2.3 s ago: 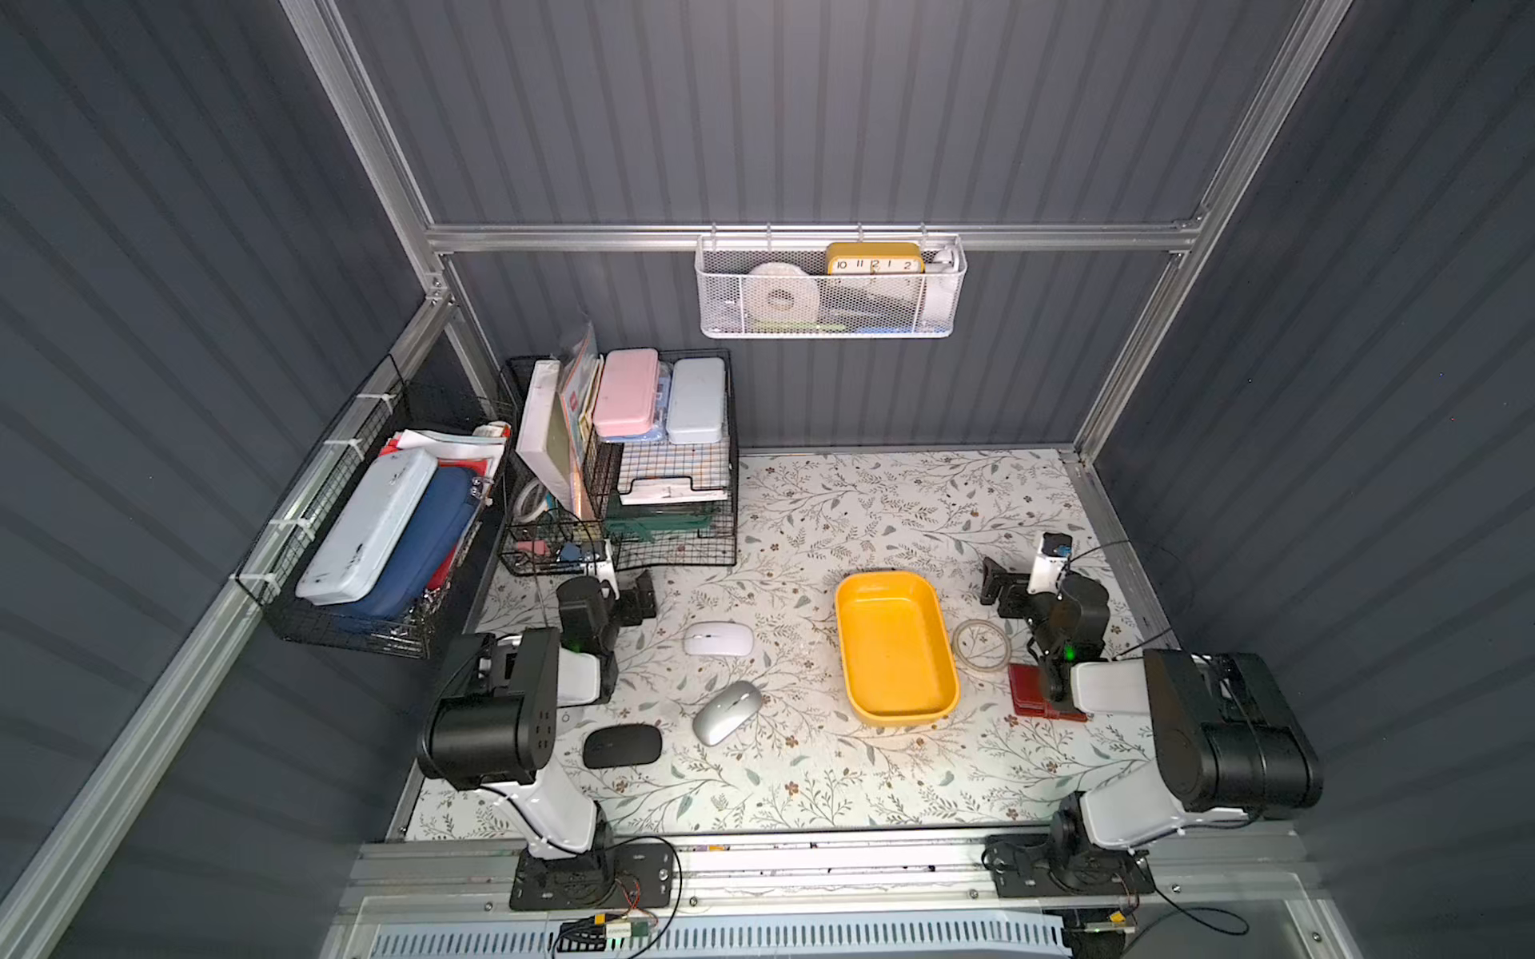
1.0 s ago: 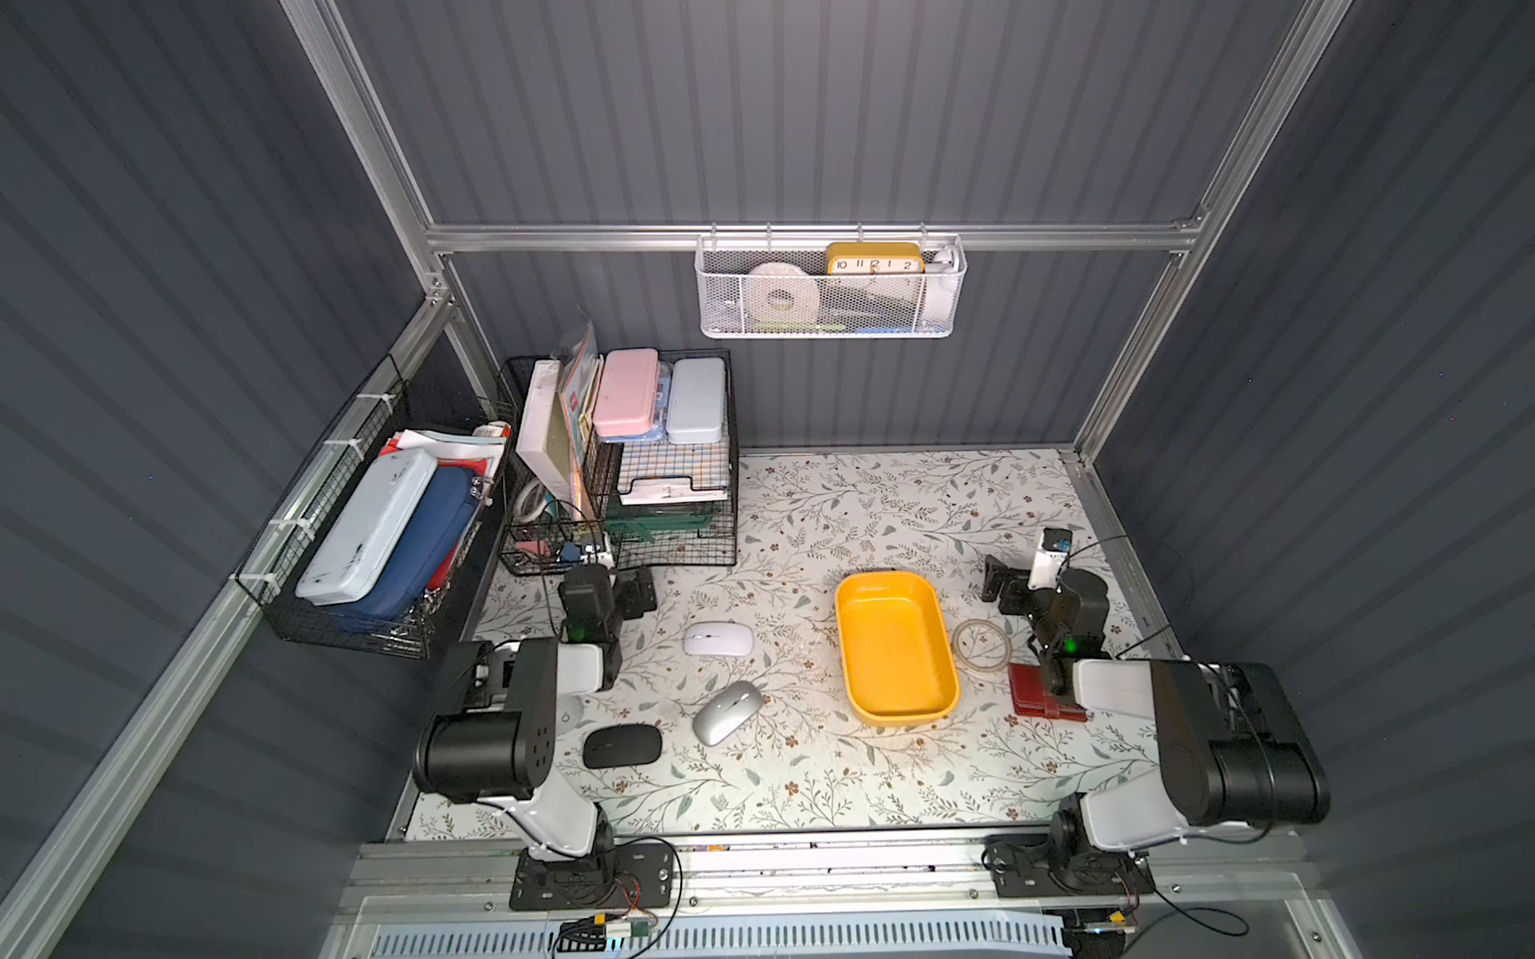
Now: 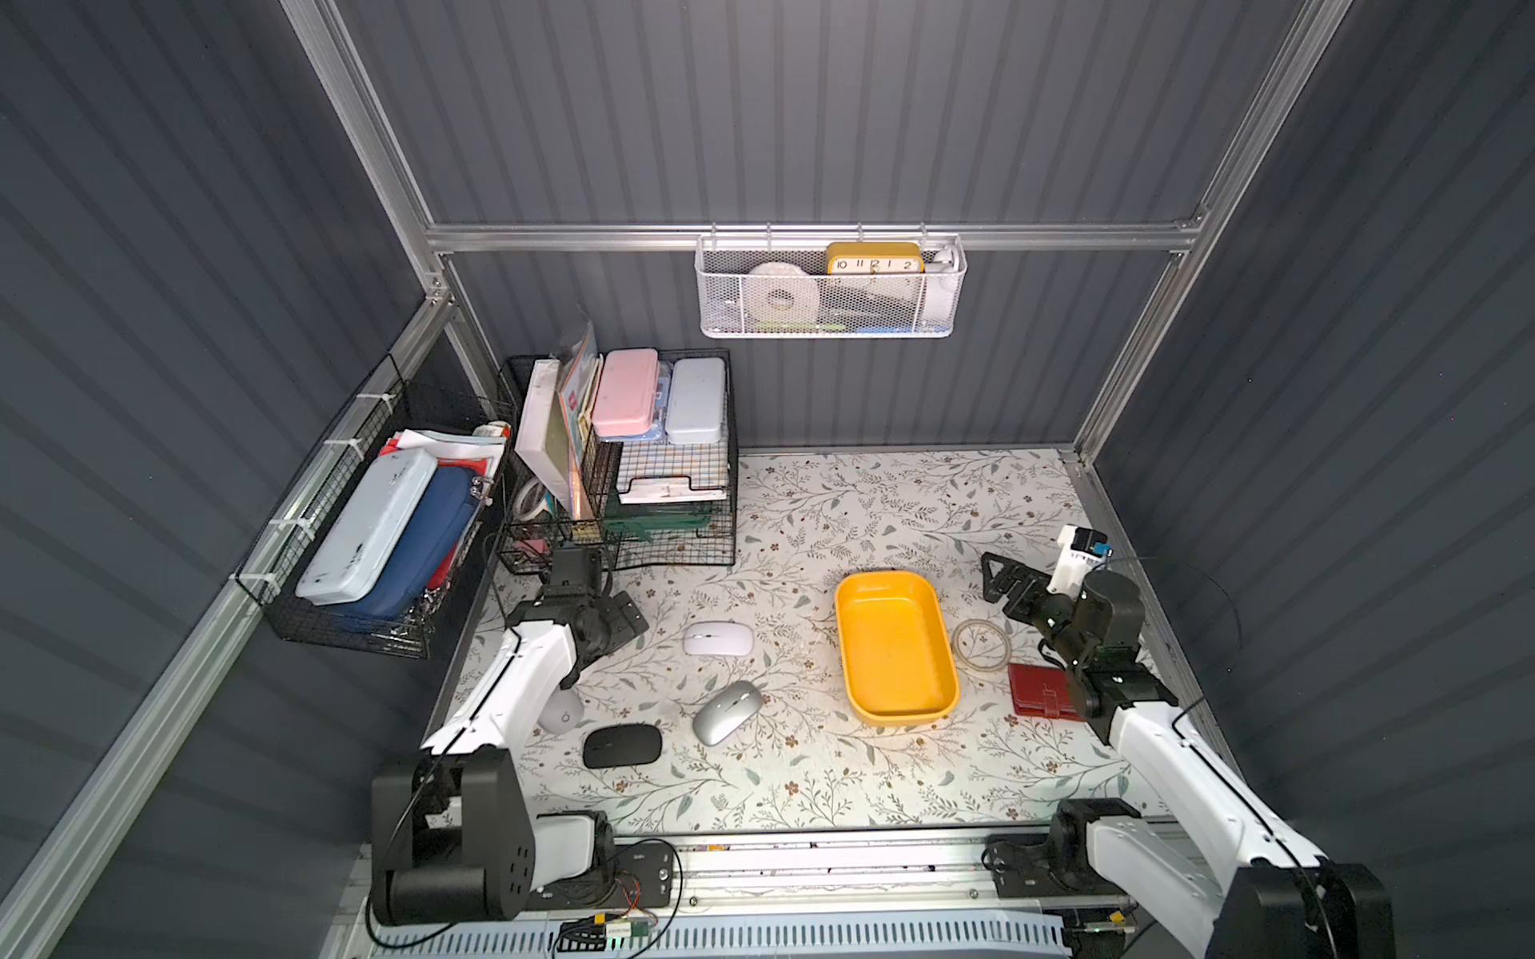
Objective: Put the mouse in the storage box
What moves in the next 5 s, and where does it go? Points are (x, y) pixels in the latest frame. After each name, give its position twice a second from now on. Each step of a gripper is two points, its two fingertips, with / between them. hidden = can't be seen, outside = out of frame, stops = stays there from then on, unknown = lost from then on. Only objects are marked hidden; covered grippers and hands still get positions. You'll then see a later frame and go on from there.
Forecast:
white mouse: (578, 662) (578, 662) (578, 662) (584, 658) (605, 653) (667, 625) (756, 601) (782, 612) (784, 617) (785, 618) (814, 603)
robot's left gripper: (578, 661)/(631, 623) (555, 673)/(606, 633) (549, 666)/(595, 625) (563, 660)/(599, 629) (590, 656)/(619, 632) (648, 617)/(680, 601) (753, 588)/(785, 603) (777, 605)/(800, 638) (781, 605)/(803, 640) (780, 607)/(802, 642) (750, 595)/(797, 638)
robot's right gripper: (983, 557)/(1028, 573) (977, 560)/(1020, 577) (977, 560)/(1019, 578) (978, 559)/(1021, 577) (981, 557)/(1023, 575) (971, 559)/(1010, 576) (863, 560)/(882, 570) (797, 597)/(814, 607) (771, 625)/(787, 632) (767, 627)/(777, 632) (775, 609)/(784, 614)

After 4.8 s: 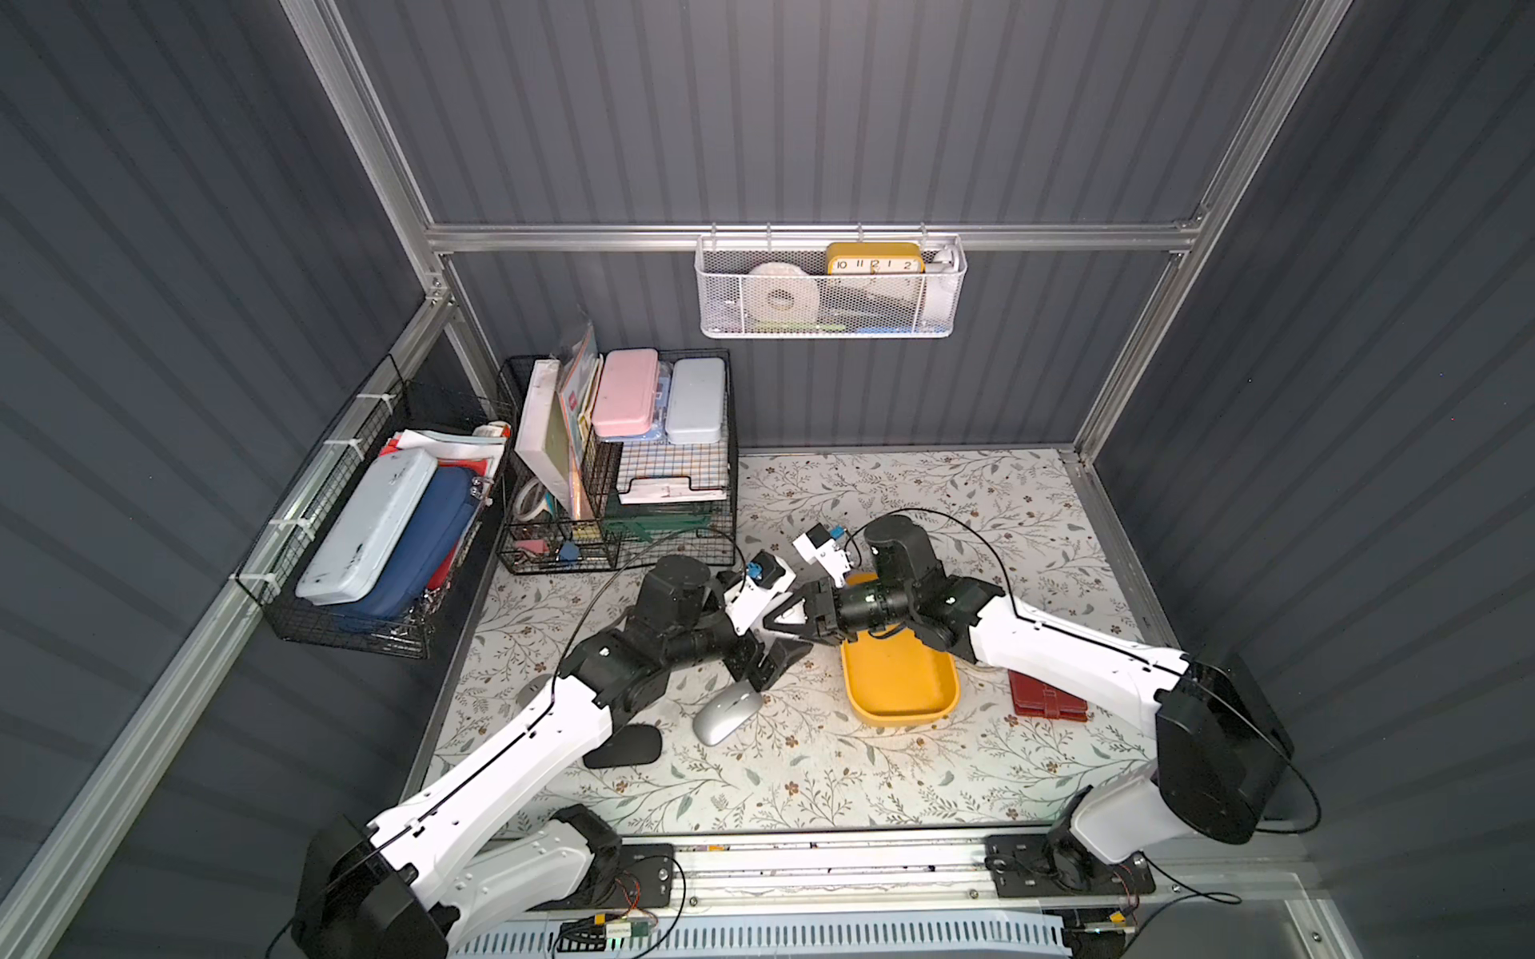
white mouse: (787, 616) (868, 578) (878, 614) stops
robot's left gripper: (771, 596)/(809, 648) (649, 617)/(717, 616) (602, 677)/(670, 653) (607, 681)/(675, 660) (614, 680)/(681, 659) (614, 680)/(682, 660) (612, 691)/(678, 668) (586, 699)/(649, 665) (538, 713)/(595, 666) (516, 694)/(571, 649) (512, 712)/(562, 666)
robot's right gripper: (765, 625)/(773, 629) (861, 573)/(871, 581) (872, 605)/(884, 614) (868, 602)/(880, 610) (864, 600)/(877, 608) (866, 598)/(891, 614) (873, 585)/(908, 605) (884, 572)/(923, 586) (888, 575)/(928, 585) (891, 568)/(932, 577) (891, 564)/(932, 573)

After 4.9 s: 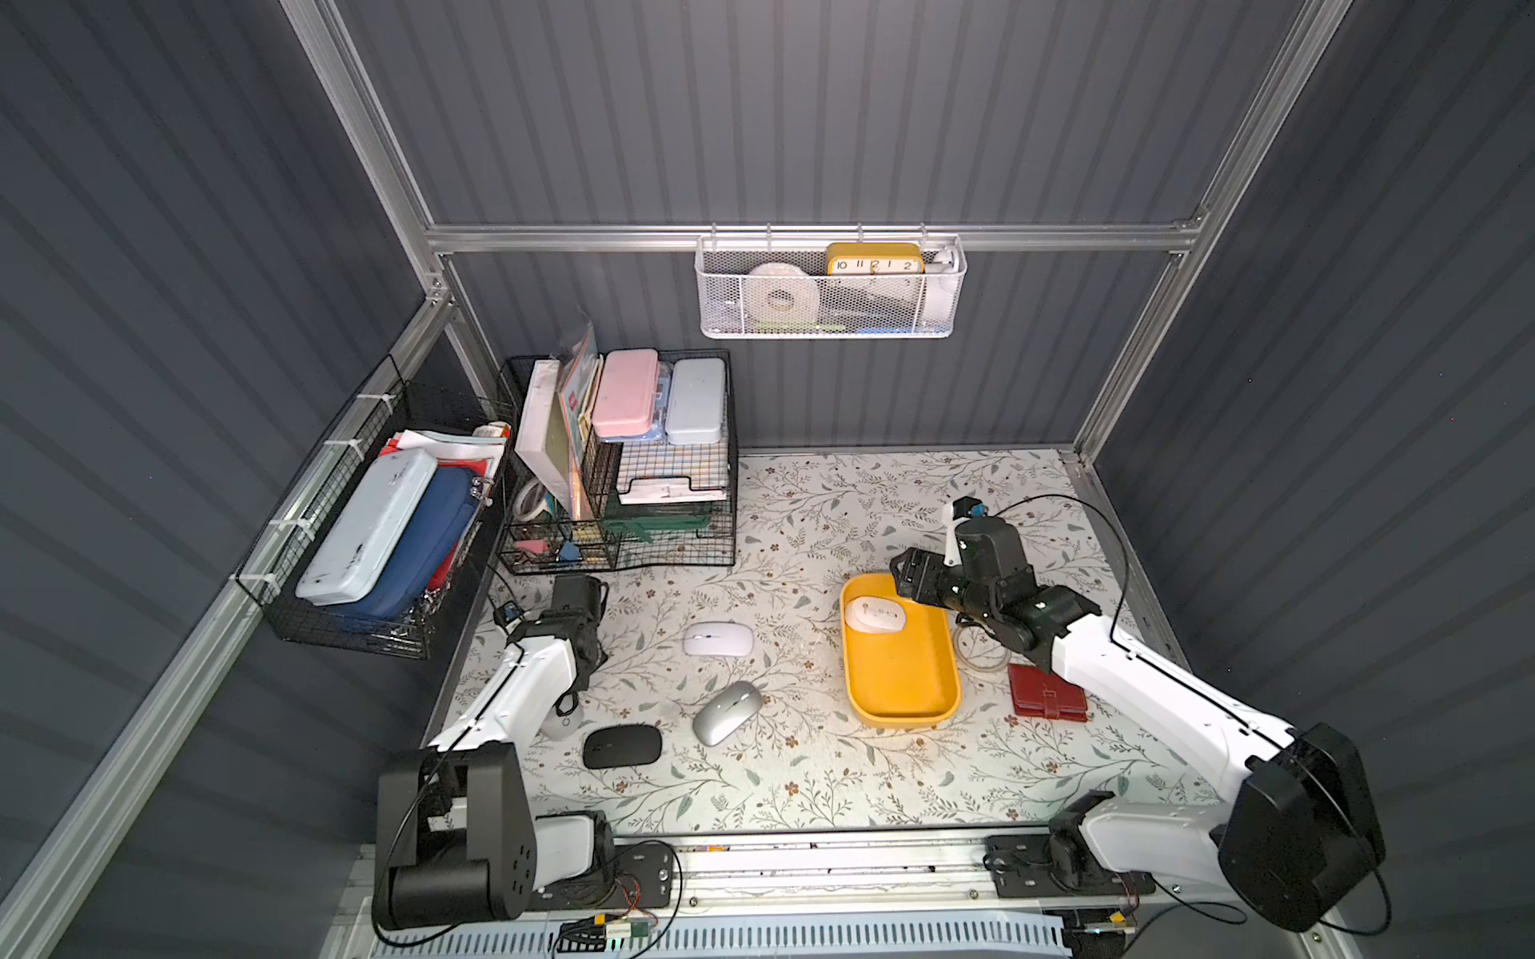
matte grey mouse: (559, 705) (559, 705) (559, 705) (559, 705) (566, 694) (591, 646) (688, 591) (765, 609) (775, 621) stops
robot's left gripper: (515, 706)/(567, 663) (517, 717)/(564, 667) (531, 727)/(575, 678) (536, 719)/(576, 673) (548, 705)/(577, 673) (575, 657)/(605, 628) (684, 582)/(715, 579) (764, 611)/(789, 642) stops
robot's right gripper: (890, 563)/(932, 572) (897, 561)/(938, 572) (899, 561)/(939, 572) (908, 556)/(947, 568) (921, 555)/(959, 569) (921, 559)/(956, 573) (883, 565)/(908, 580) (817, 562)/(837, 569) (773, 605)/(795, 610) (753, 623)/(773, 627) (749, 630)/(764, 634)

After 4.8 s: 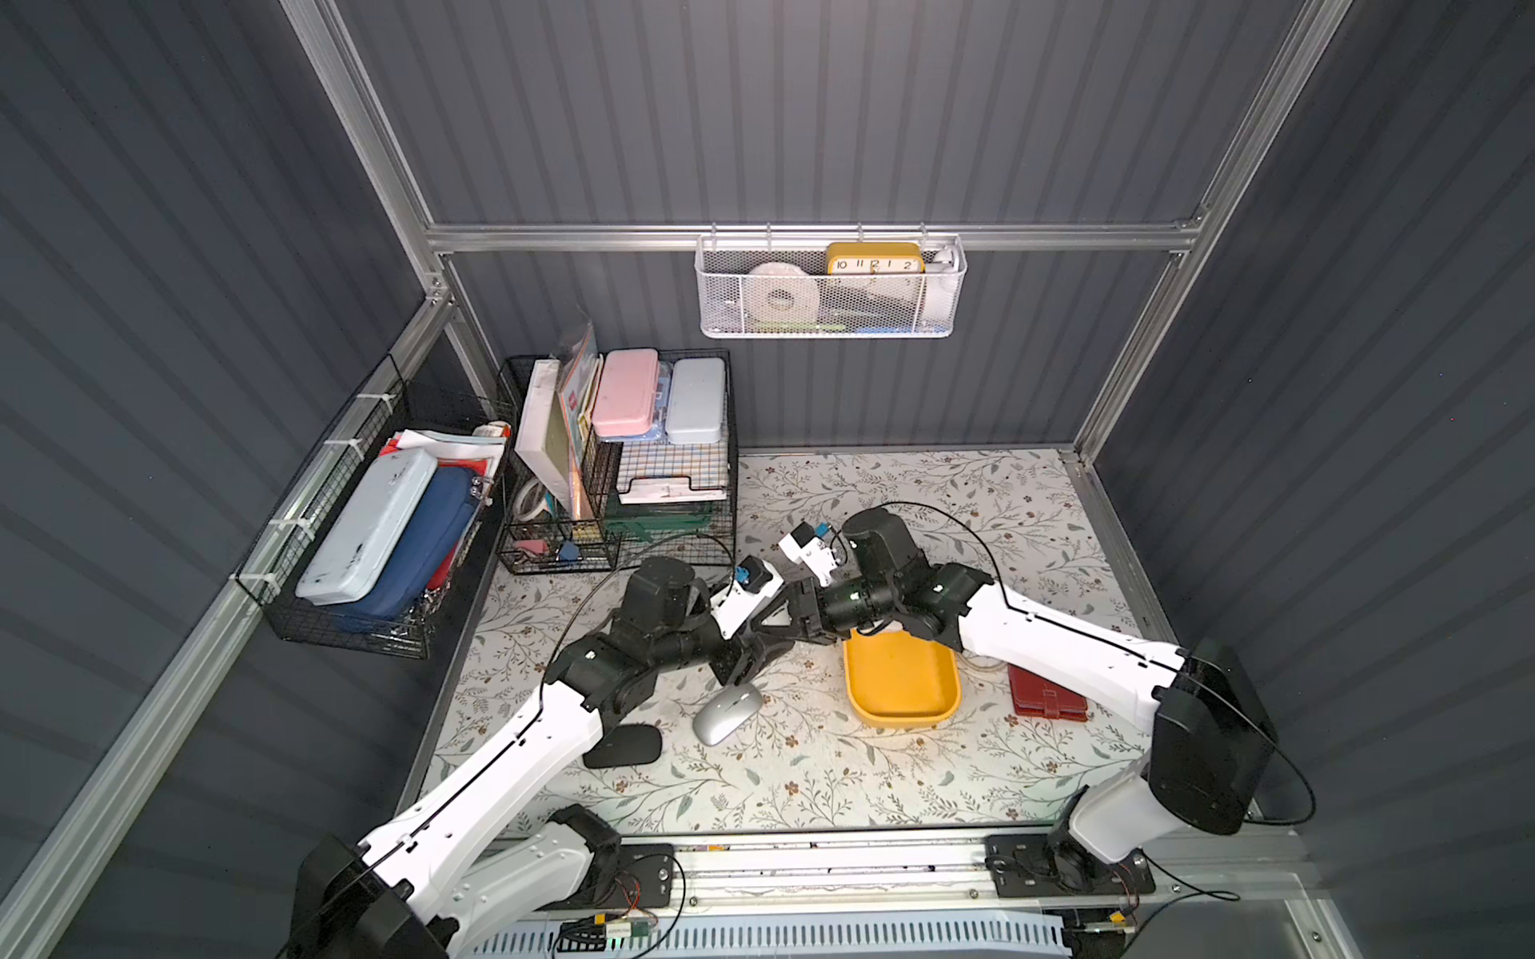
matte grey mouse: (775, 621) (771, 619) (774, 604) (842, 577) (905, 582) (905, 615) (884, 639) stops
robot's left gripper: (767, 609)/(791, 645) (759, 601)/(792, 647) (740, 596)/(783, 646) (671, 605)/(731, 638) (646, 619)/(710, 648) (646, 621)/(710, 650) (647, 620)/(710, 649) (647, 620)/(710, 649) (649, 620)/(712, 649) (666, 627)/(726, 657) (717, 650)/(769, 668)
robot's right gripper: (751, 629)/(766, 634) (744, 628)/(758, 632) (741, 614)/(755, 618) (834, 564)/(848, 572) (904, 563)/(919, 573) (900, 615)/(916, 625) (863, 640)/(882, 650) (862, 626)/(879, 637) (866, 621)/(896, 639) (885, 615)/(924, 634) (916, 585)/(959, 604)

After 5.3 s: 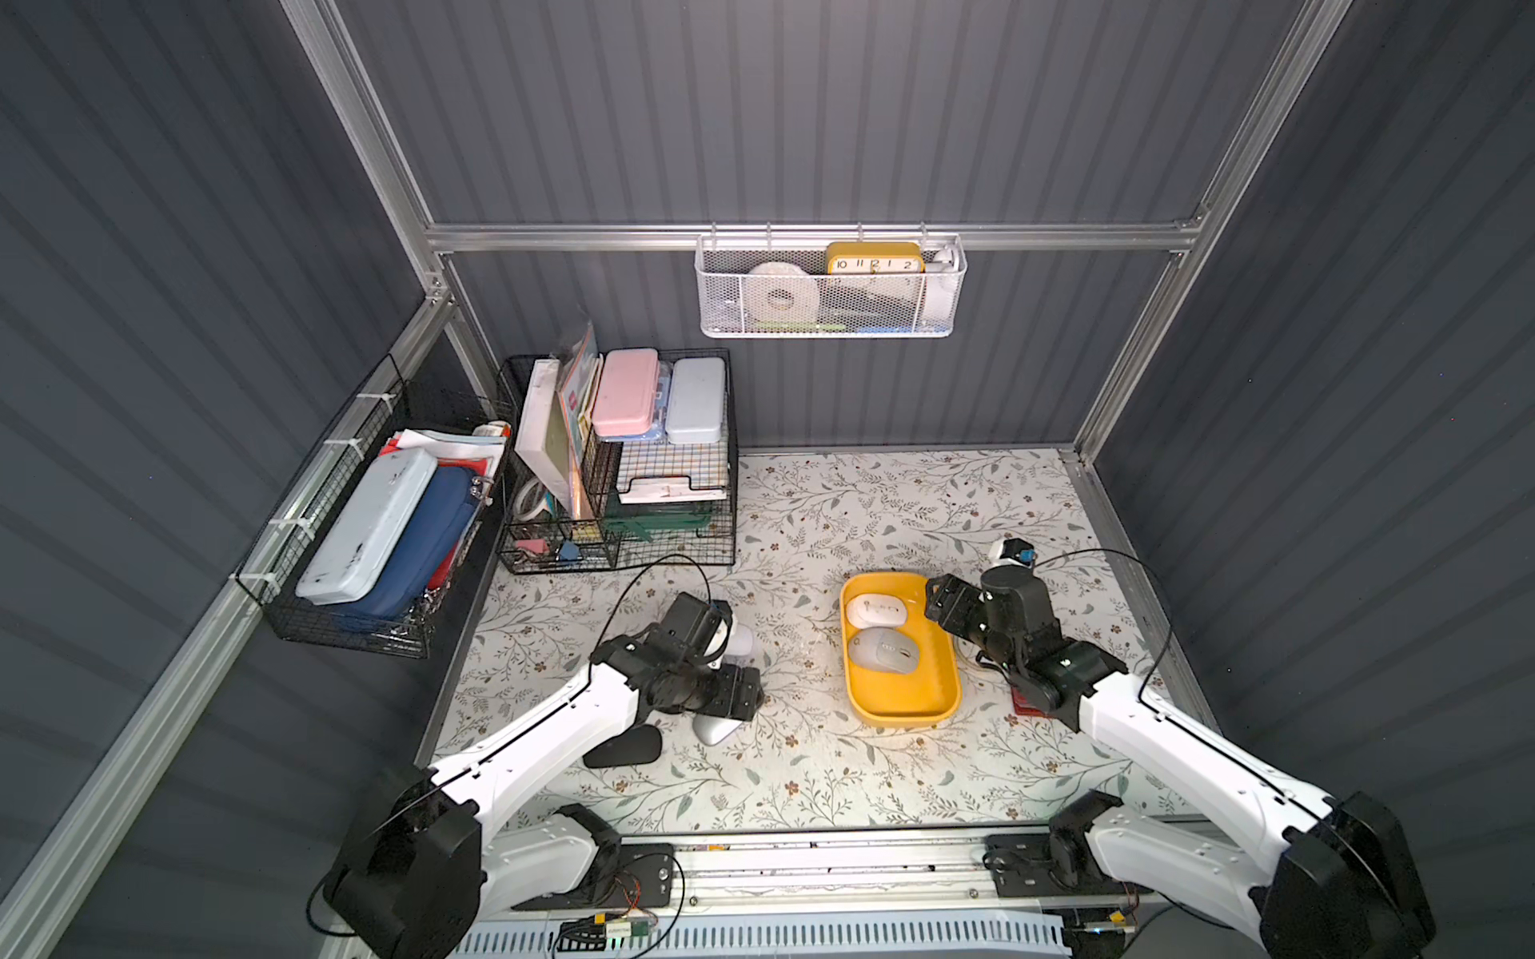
silver mouse: (727, 712) (727, 712) (729, 712) (738, 709) (744, 708) (757, 686) (777, 654) stops
robot's left gripper: (708, 692)/(761, 699) (703, 717)/(758, 716) (711, 730)/(767, 734) (717, 707)/(773, 718) (730, 704)/(767, 714) (738, 696)/(774, 705) (764, 642)/(795, 666) stops
robot's right gripper: (928, 583)/(970, 603) (933, 583)/(974, 604) (934, 587)/(974, 609) (939, 585)/(978, 608) (941, 585)/(980, 608) (933, 589)/(968, 612) (835, 578)/(855, 592) (800, 604)/(819, 613) (795, 618)/(816, 626) (793, 627)/(814, 634) (783, 641)/(803, 647)

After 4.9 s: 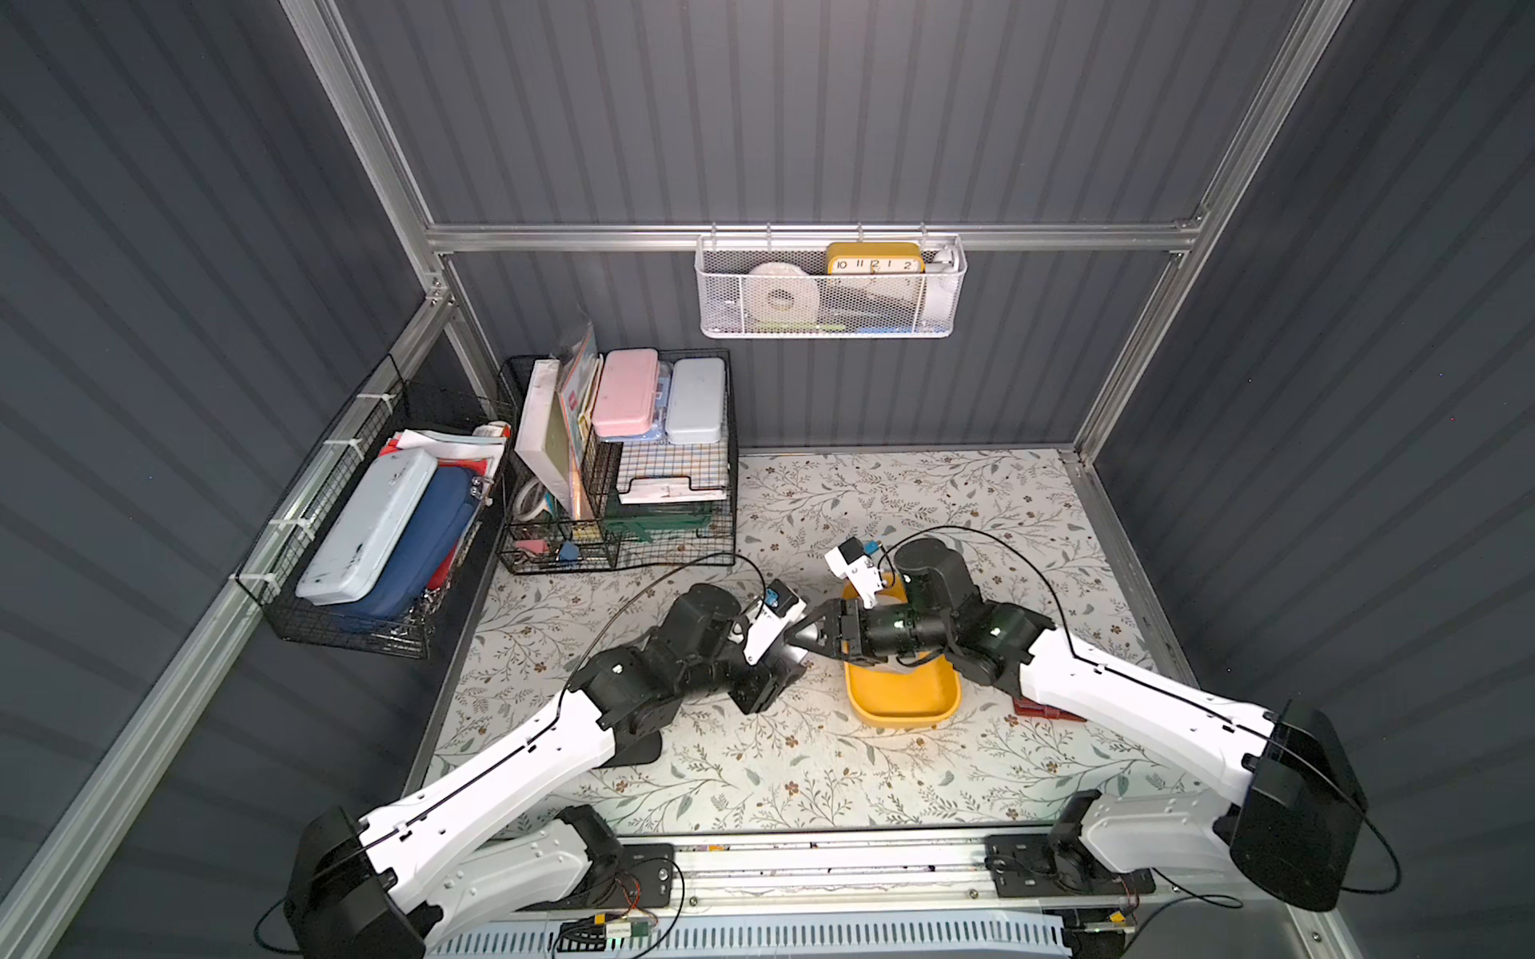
silver mouse: (787, 650) (787, 648) (791, 639) (868, 625) (897, 670) (894, 677) (890, 686) stops
robot's left gripper: (775, 640)/(802, 671) (776, 640)/(803, 671) (766, 634)/(804, 677) (726, 619)/(782, 657) (649, 643)/(717, 640) (634, 675)/(702, 660) (625, 696)/(691, 674) (622, 704)/(687, 678) (621, 733)/(679, 691) (617, 774)/(663, 720) (619, 769)/(657, 713)
robot's right gripper: (785, 639)/(805, 645) (774, 647)/(787, 651) (773, 643)/(783, 645) (863, 609)/(873, 614) (888, 663)/(901, 668) (886, 669)/(900, 675) (877, 671)/(901, 684) (901, 661)/(933, 679) (908, 643)/(944, 658) stops

